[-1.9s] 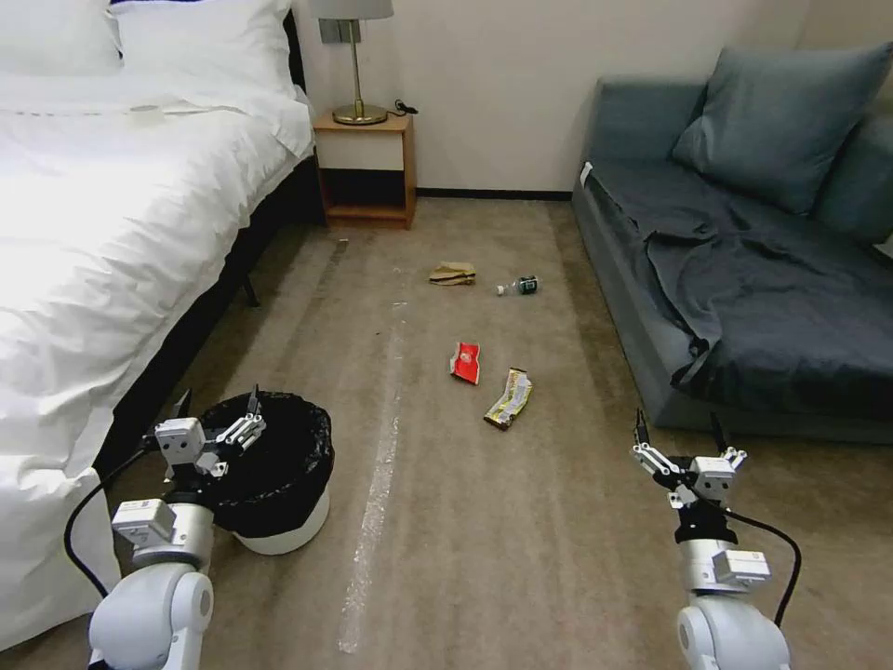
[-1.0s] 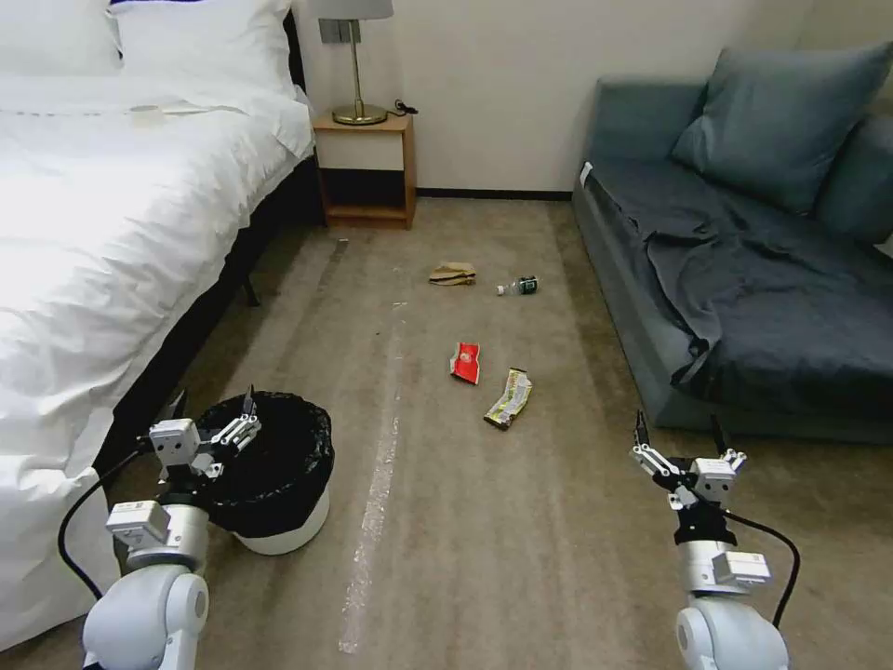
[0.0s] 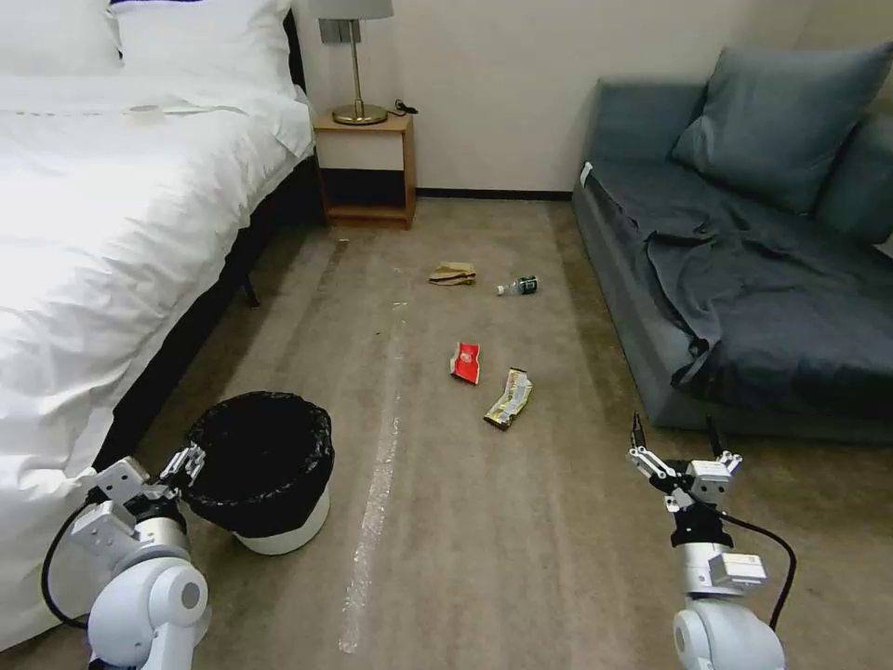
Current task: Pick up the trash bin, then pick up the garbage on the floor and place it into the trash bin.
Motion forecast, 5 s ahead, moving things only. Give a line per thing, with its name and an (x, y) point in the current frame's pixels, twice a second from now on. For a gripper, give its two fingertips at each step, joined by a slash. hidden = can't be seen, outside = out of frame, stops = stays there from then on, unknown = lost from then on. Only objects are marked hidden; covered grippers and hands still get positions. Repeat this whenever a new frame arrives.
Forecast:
white trash bin with black liner: (258, 472) (258, 472) (258, 472) (263, 471) (268, 467) (273, 451) (277, 437) (278, 431) stops
yellow and white snack wrapper: (511, 399) (511, 399) (511, 399) (511, 399) (511, 399) (511, 399) (511, 399) (511, 399) (511, 402) (514, 414) (516, 427)
red and white wrapper: (466, 363) (466, 363) (466, 363) (466, 363) (466, 363) (466, 363) (466, 363) (466, 363) (466, 365) (467, 375) (469, 386)
robot's left gripper: (134, 480)/(191, 440) (151, 506)/(201, 463) (190, 501)/(226, 464) (203, 500)/(219, 484) (207, 496)/(208, 494) (193, 478)/(195, 476) (204, 438)/(206, 437) (201, 435)/(203, 434) stops

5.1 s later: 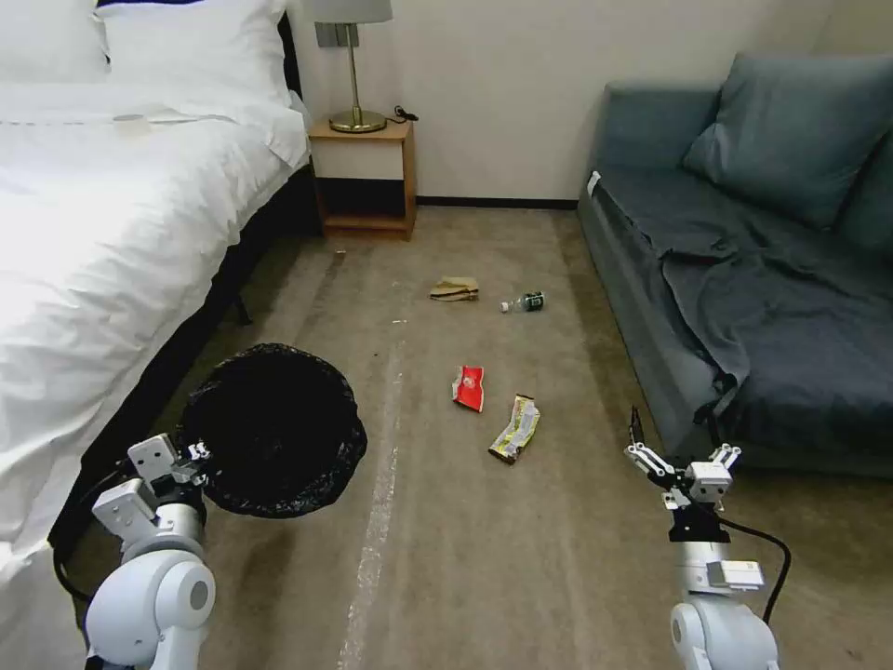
white trash bin with black liner: (272, 431) (271, 430) (272, 429) (273, 431) (272, 435) (278, 437) (289, 441) (304, 440) stops
yellow and white snack wrapper: (516, 430) (518, 449) (525, 479) (530, 506) (533, 520) stops
red and white wrapper: (469, 388) (469, 405) (470, 429) (474, 451) (474, 462) stops
robot's left gripper: (194, 435)/(196, 434) (192, 434)/(194, 433) (192, 434)/(194, 433) (195, 433)/(196, 432) (197, 437)/(199, 436) (201, 444)/(203, 443) (217, 444)/(218, 443) (235, 437)/(237, 436) stops
robot's right gripper: (708, 410)/(636, 410) (705, 411)/(633, 412) (704, 411)/(632, 412) (695, 414)/(625, 417) (677, 419)/(610, 425) (620, 431)/(566, 440) (585, 458)/(539, 457) (580, 491)/(536, 489) (573, 507)/(530, 506) (560, 516)/(519, 515) (547, 517)/(525, 518)

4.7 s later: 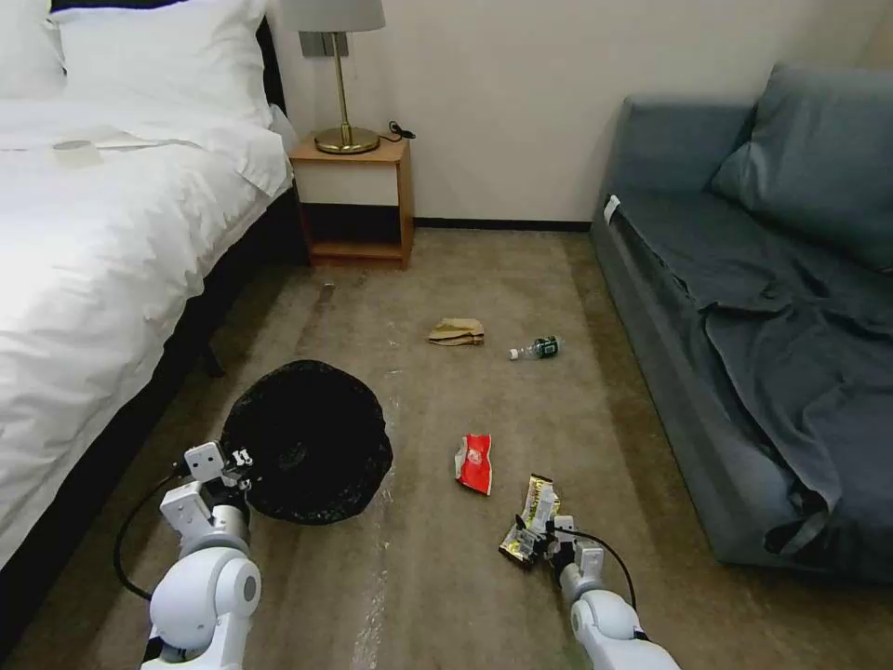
white trash bin with black liner: (307, 442) (307, 443) (308, 444) (310, 446) (321, 449) (335, 450) (346, 448) (352, 448) (350, 448) (340, 446) (330, 445)
yellow and white snack wrapper: (533, 522) (528, 514) (522, 506) (509, 485) (457, 419) (388, 403) (360, 421) (357, 434) hidden hidden hidden
robot's left gripper: (236, 442)/(237, 441) (235, 441)/(237, 440) (237, 443)/(238, 442) (242, 445)/(244, 445) (254, 447)/(256, 447) (269, 445)/(271, 445) (281, 446)/(283, 445) (286, 444)/(287, 443) (284, 445)/(286, 444) (277, 443)/(279, 442) (258, 443)/(260, 443)
robot's right gripper: (555, 518)/(519, 518) (543, 517)/(529, 517) (534, 514)/(534, 514) (521, 467)/(521, 467) (464, 397)/(464, 397) (394, 384)/(393, 384) (369, 409)/(369, 409) (377, 419)/(362, 426) (395, 405)/(353, 424) (456, 346)/(403, 358) (505, 357)/(455, 362)

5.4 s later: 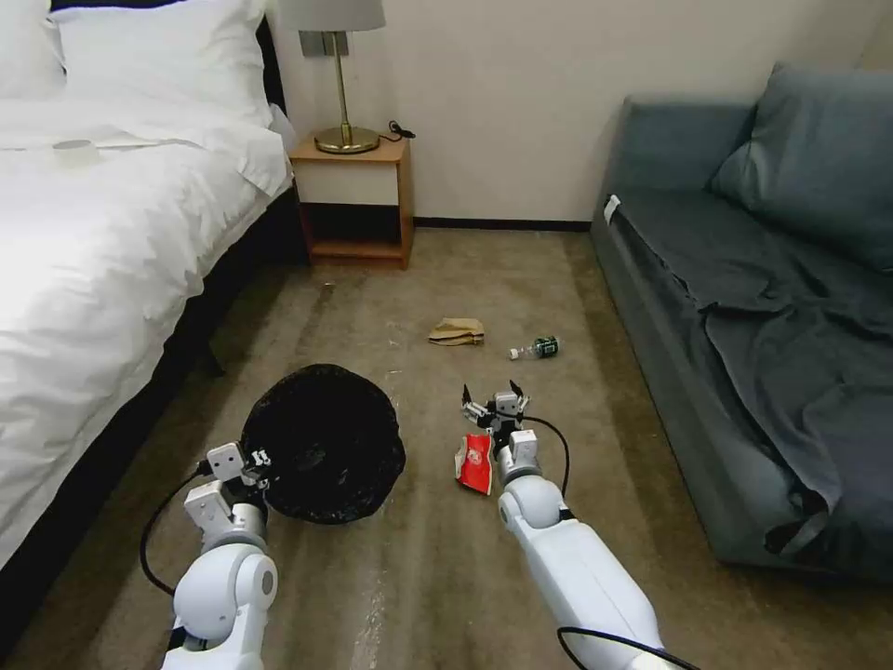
red and white wrapper: (474, 463) (474, 463) (474, 463) (474, 463) (474, 463) (473, 461) (475, 457) (474, 451) (474, 431) (480, 396) (460, 355)
robot's right gripper: (511, 386)/(465, 391) (499, 404)/(457, 409) (494, 445)/(453, 453) (486, 465)/(446, 478) (485, 471)/(449, 483) (476, 472)/(463, 477) (472, 473)/(472, 473) (473, 464)/(473, 464) (475, 453)/(474, 453) (483, 408)/(483, 408) (470, 379)/(469, 379)

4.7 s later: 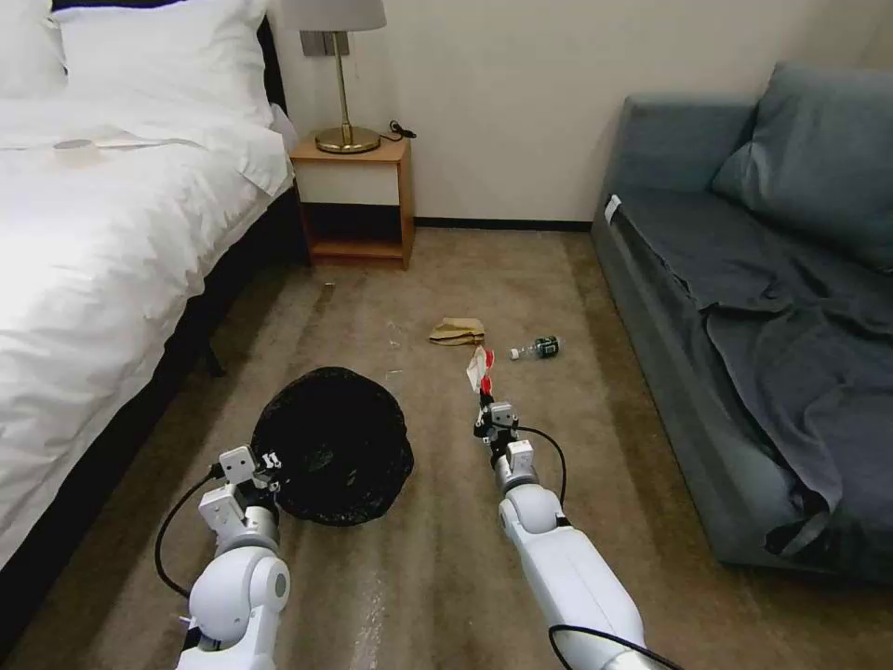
red and white wrapper: (481, 373) (445, 343) (380, 346) (361, 383) (347, 421) (331, 464) (323, 473) (318, 471) stops
robot's right gripper: (483, 393)/(483, 393) (451, 370)/(450, 370) (394, 379)/(394, 379) (363, 419)/(363, 420) (356, 456)/(356, 456) (371, 453)/(350, 467) (404, 415)/(354, 444) (502, 376)/(448, 388) (592, 368)/(534, 369) (650, 395)/(589, 392) (654, 397)/(593, 394)

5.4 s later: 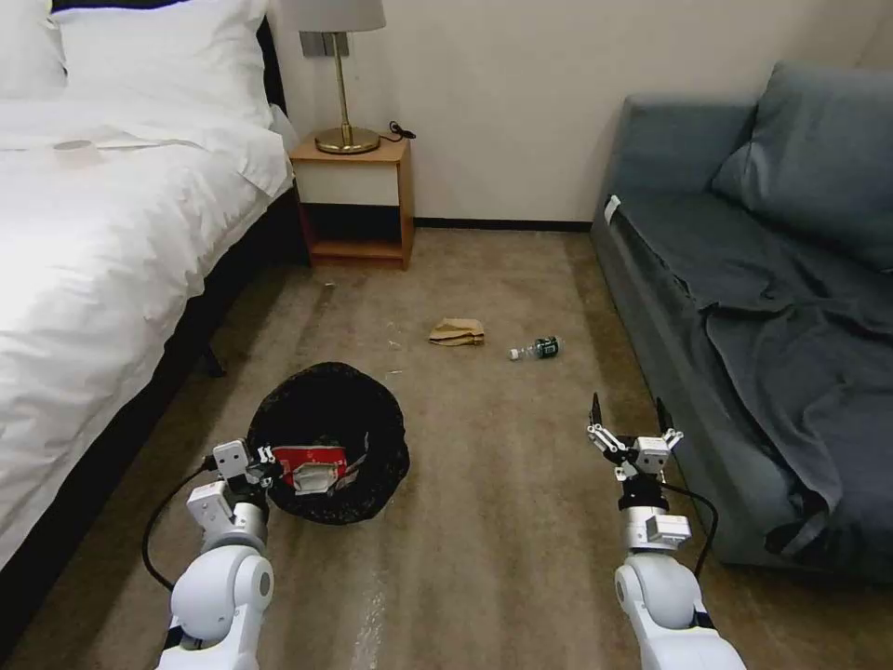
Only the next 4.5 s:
robot's right gripper: (658, 401)/(597, 398) (662, 403)/(601, 400) (665, 405)/(604, 402) (664, 404)/(603, 401) (662, 404)/(601, 401) (660, 404)/(600, 402) (655, 403)/(595, 401) (655, 390)/(593, 389) (633, 352)/(573, 351) (600, 375)/(551, 356)

